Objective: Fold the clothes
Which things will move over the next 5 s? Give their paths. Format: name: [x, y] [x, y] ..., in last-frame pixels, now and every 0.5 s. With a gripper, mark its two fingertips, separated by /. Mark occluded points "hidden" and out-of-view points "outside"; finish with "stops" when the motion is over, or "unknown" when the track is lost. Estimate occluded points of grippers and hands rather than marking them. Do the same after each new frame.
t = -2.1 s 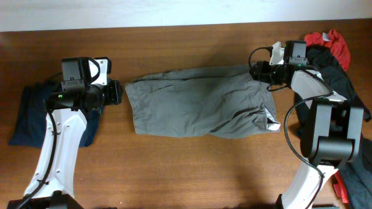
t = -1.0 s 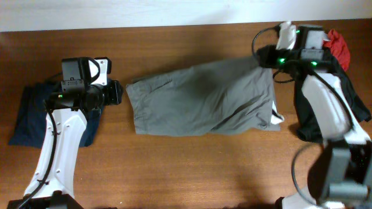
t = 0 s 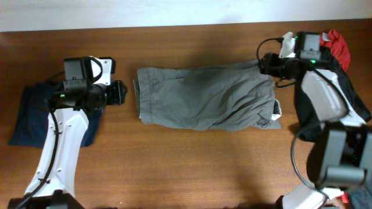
robot's left gripper: [114, 89]/[127, 89] [137, 89]/[149, 90] [146, 97]/[146, 97] [130, 103]/[142, 101] [148, 89]/[148, 89] [158, 106]/[158, 106] [155, 102]/[155, 102] stops
robot's right gripper: [259, 63]/[272, 66] [245, 74]/[254, 76] [234, 83]/[245, 84] [233, 98]/[242, 101] [232, 101]/[241, 103] [231, 101]/[241, 103] [264, 104]/[266, 106] [274, 100]/[282, 106] [259, 101]/[268, 105] [263, 103]/[275, 108] [250, 101]/[252, 103]

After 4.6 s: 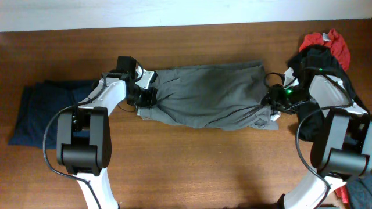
robot's left gripper: [155, 102]/[155, 102] [155, 102]/[155, 102] [155, 101]/[155, 101] [154, 101]/[154, 101] [154, 101]/[154, 101] [153, 101]/[156, 101] [153, 101]/[156, 102] [152, 102]/[158, 102] [145, 91]/[154, 91] [160, 81]/[163, 82] [165, 88]/[167, 88]
robot's right gripper: [260, 103]/[271, 108] [255, 99]/[257, 100] [279, 99]/[282, 101] [250, 104]/[250, 104] [275, 124]/[275, 124] [266, 90]/[266, 90] [243, 83]/[243, 83] [252, 74]/[252, 74] [282, 79]/[282, 79] [225, 100]/[225, 100] [214, 125]/[214, 125]

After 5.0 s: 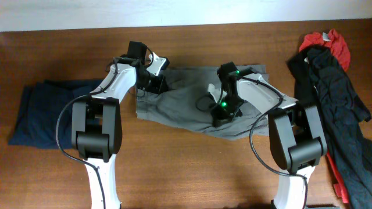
gray shorts: [210, 101] [211, 100] [211, 100] [212, 100] [212, 99] [213, 99] [217, 100] [177, 102] [163, 98] [179, 101] [189, 106]
robot's left gripper: [164, 88]/[167, 88] [148, 86]/[156, 85] [127, 89]/[137, 84] [132, 106]/[144, 100] [138, 103]/[151, 96] [144, 101]/[157, 95] [161, 100]/[161, 100] [121, 96]/[122, 95] [133, 64]/[134, 64] [174, 77]/[175, 77] [191, 86]/[192, 86]
robot's right gripper: [216, 126]/[216, 126] [228, 133]/[230, 133] [221, 121]/[229, 120] [202, 96]/[203, 96] [198, 109]/[198, 109] [198, 109]/[198, 109] [198, 109]/[198, 109] [218, 93]/[218, 93] [228, 90]/[228, 90] [241, 94]/[241, 94] [270, 95]/[270, 95]

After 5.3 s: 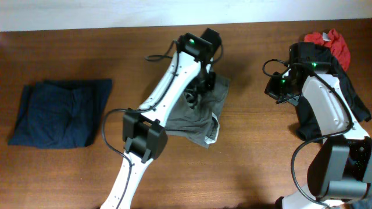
gray shorts: [192, 108] [190, 104] [189, 103] [187, 104] [186, 105] [188, 105] [189, 105] [189, 105] [189, 104] [185, 104] [180, 104]
robot's left gripper: [202, 96]/[206, 96] [186, 94]/[202, 97] [158, 84]/[158, 84] [167, 106]/[167, 106] [166, 110]/[167, 110] [167, 107]/[168, 107] [164, 106]/[166, 106] [148, 73]/[163, 73] [154, 89]/[170, 87] [173, 99]/[185, 97] [181, 103]/[182, 103]
robot's right gripper: [271, 95]/[271, 95] [263, 91]/[264, 92] [211, 96]/[212, 96] [207, 132]/[208, 132] [213, 107]/[213, 107] [204, 93]/[204, 93] [242, 95]/[243, 95] [213, 101]/[214, 101] [209, 115]/[209, 115] [211, 116]/[211, 116] [215, 121]/[215, 121]

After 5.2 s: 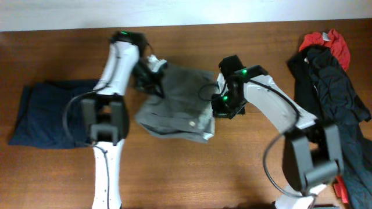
gray shorts: [178, 104] [116, 99] [66, 104] [61, 111] stops
robot's left gripper: [161, 94]/[161, 94] [84, 76]/[85, 76] [39, 111]/[40, 110] [4, 126]/[10, 119] [63, 106]/[63, 106] [62, 85]/[69, 83] [74, 93]/[115, 101] stops
robot's right gripper: [216, 116]/[216, 116] [216, 108]/[216, 108] [216, 108]/[216, 108] [217, 109]/[217, 109] [217, 110]/[217, 110] [217, 90]/[222, 89] [233, 79]/[266, 67] [236, 91]/[270, 79] [262, 101]/[301, 88] [297, 123]/[343, 117] [264, 140]/[297, 136]

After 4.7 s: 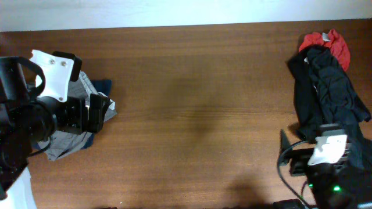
robot's left gripper: [73, 94]/[114, 102] [73, 94]/[114, 102] [73, 94]/[114, 102] [73, 94]/[114, 102] [67, 81]/[111, 90] [84, 75]/[123, 88] [106, 128]/[138, 139] [112, 135]/[142, 146] [104, 134]/[135, 142] stops
robot's right gripper: [281, 131]/[321, 127] [258, 142]/[289, 137] [252, 144]/[281, 138] stops

